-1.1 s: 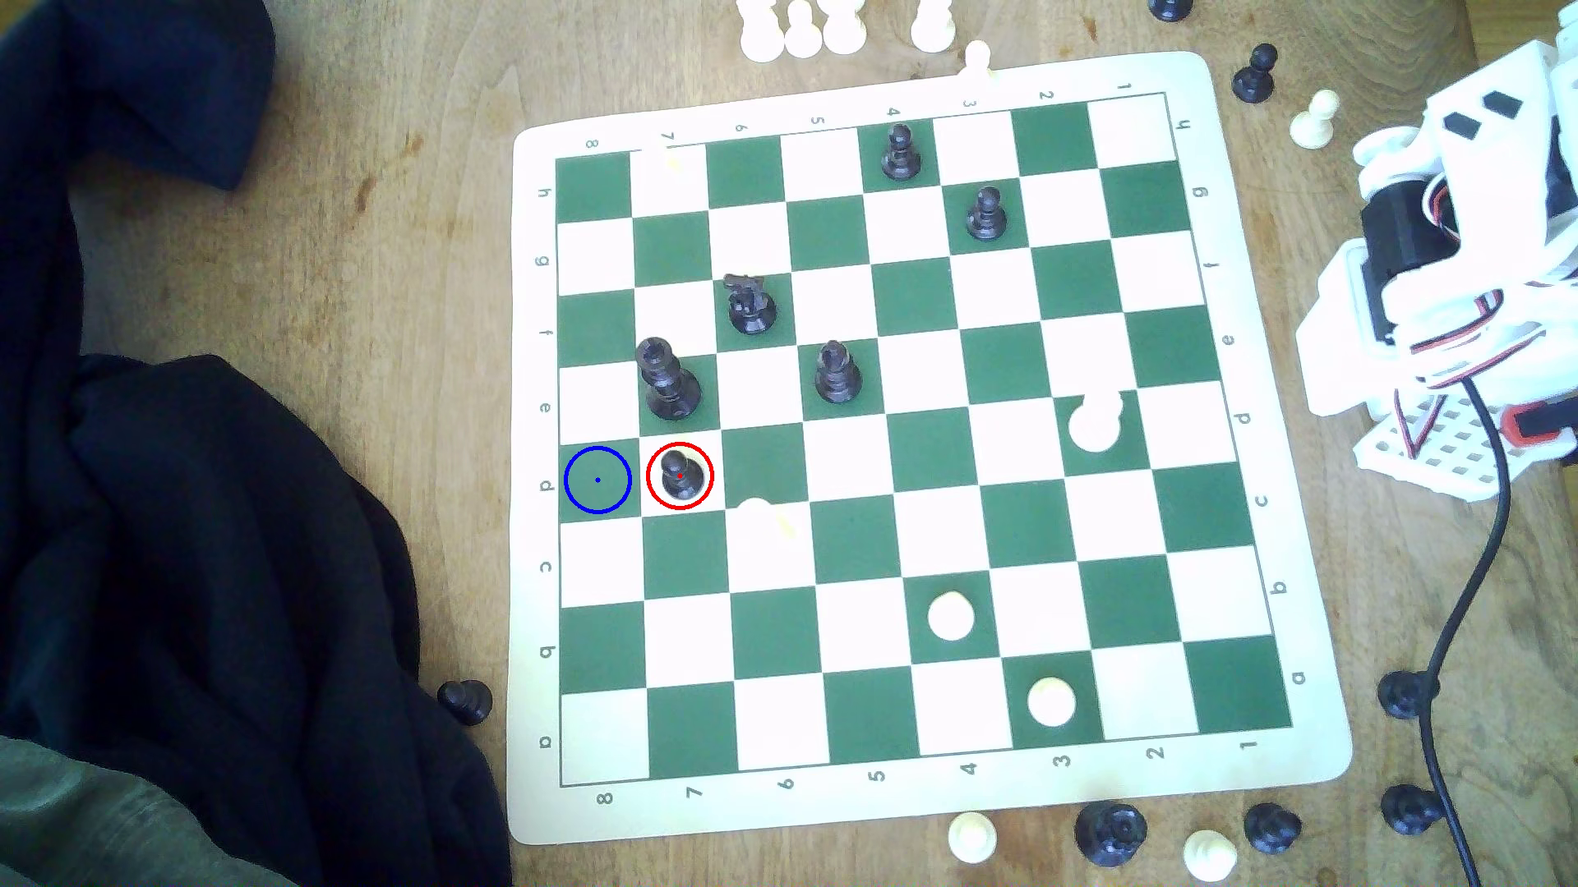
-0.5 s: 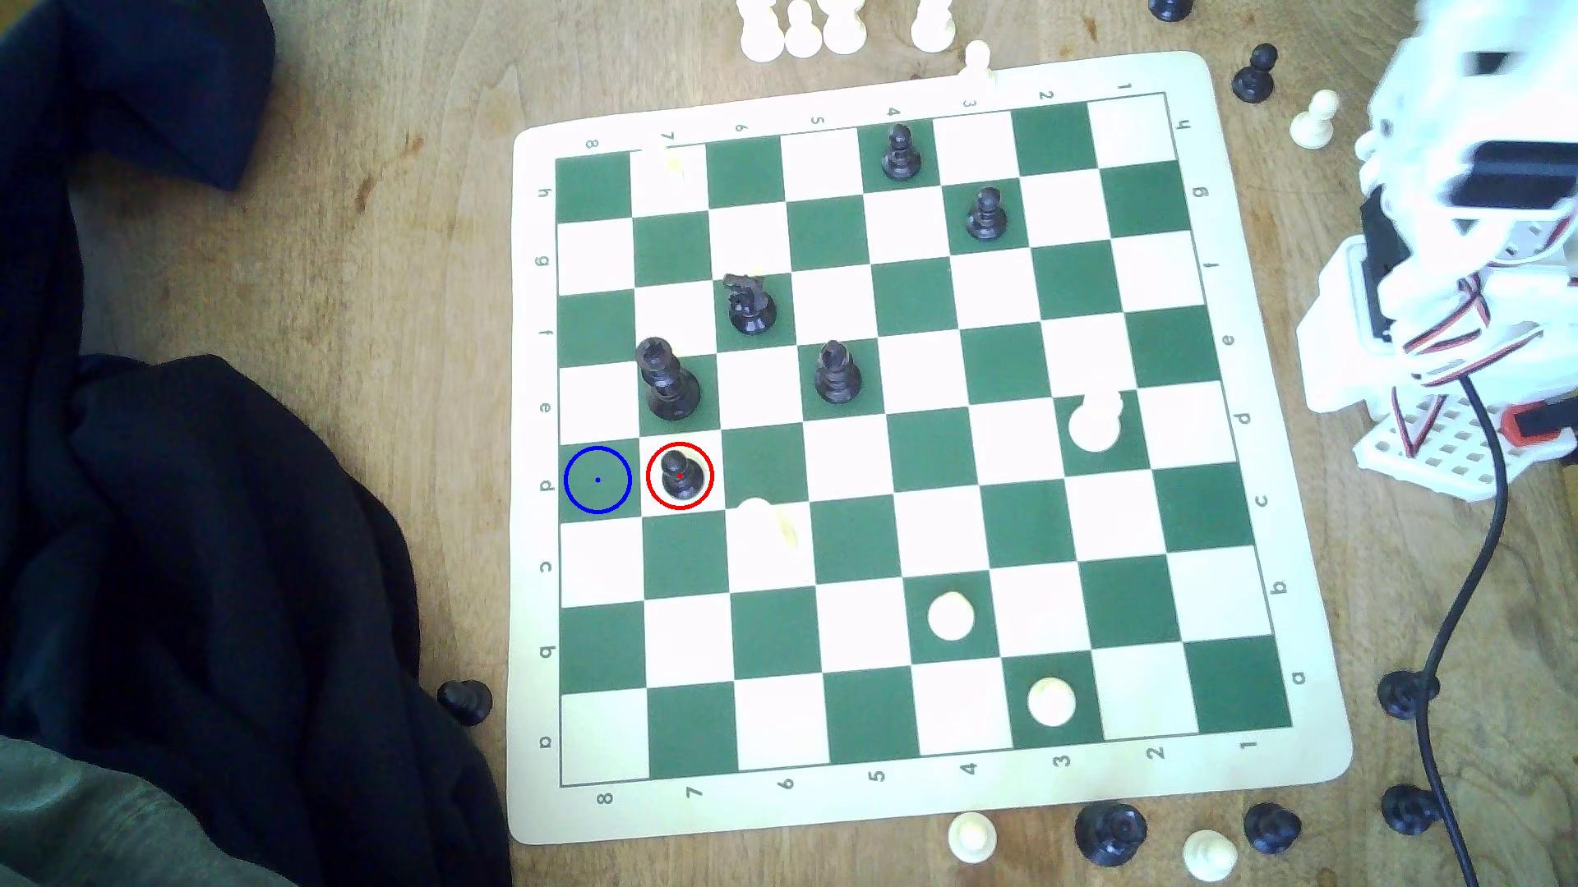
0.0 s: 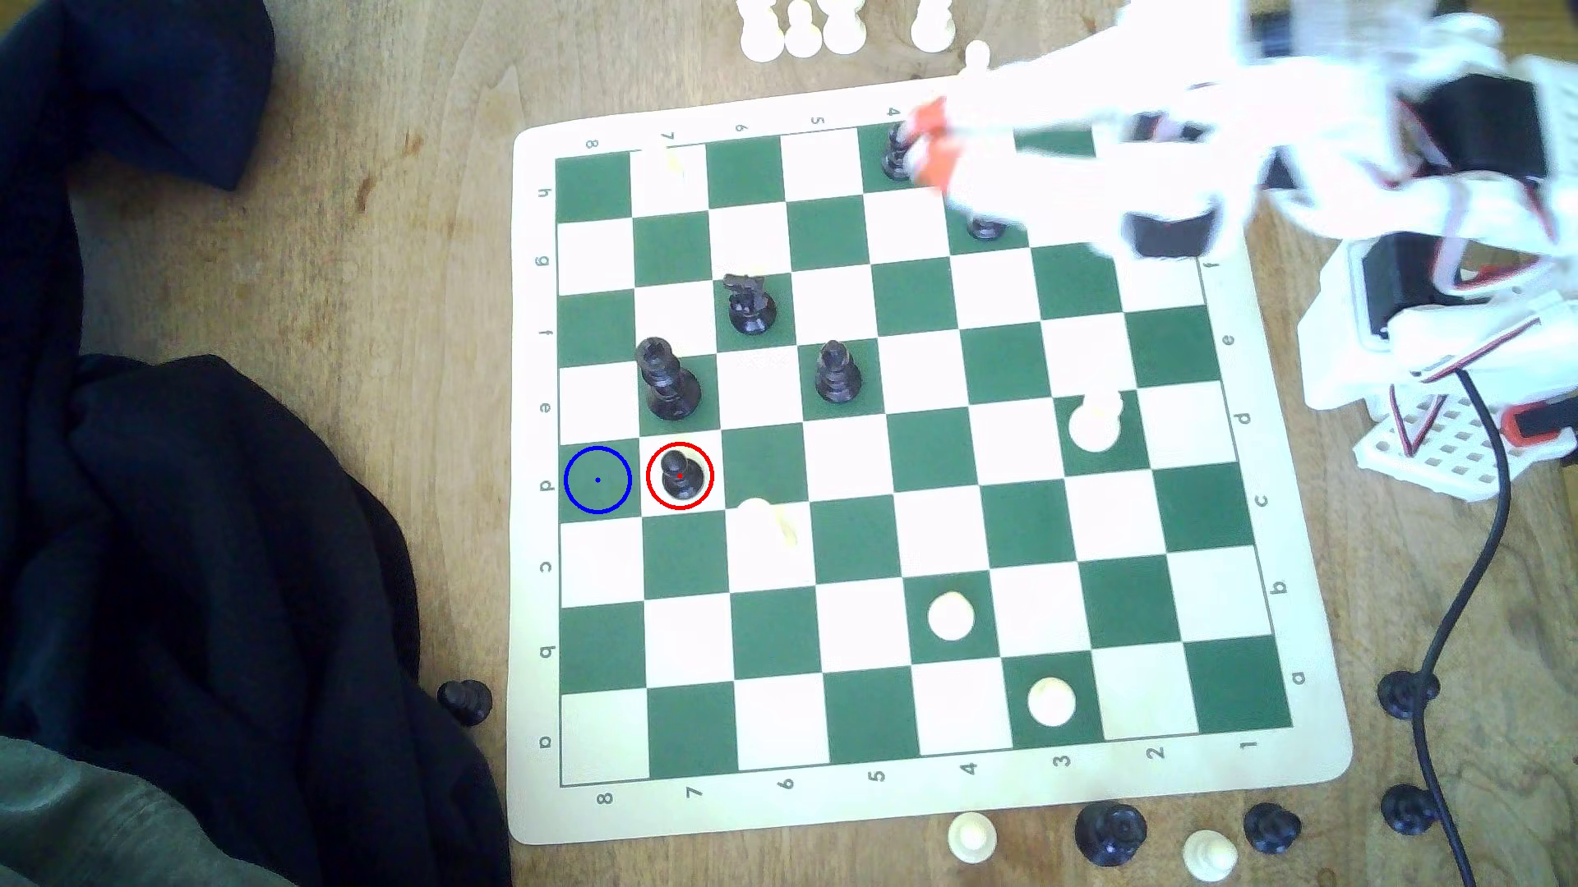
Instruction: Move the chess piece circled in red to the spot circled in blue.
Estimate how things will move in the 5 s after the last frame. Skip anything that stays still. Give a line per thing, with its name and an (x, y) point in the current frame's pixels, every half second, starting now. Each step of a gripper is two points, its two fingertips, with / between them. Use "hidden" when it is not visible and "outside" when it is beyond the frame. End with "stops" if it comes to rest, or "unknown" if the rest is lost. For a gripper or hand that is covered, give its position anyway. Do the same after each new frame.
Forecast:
gripper: (915, 135)/(916, 137) (838, 284)/(860, 289) (735, 366)/(761, 368) (685, 464)/(713, 463) (642, 463)/(674, 463) (641, 455)/(677, 455) (660, 466)/(695, 465) (641, 469)/(673, 469) (646, 475)/(664, 475) (590, 453)/(607, 453) (563, 489)/(580, 489)

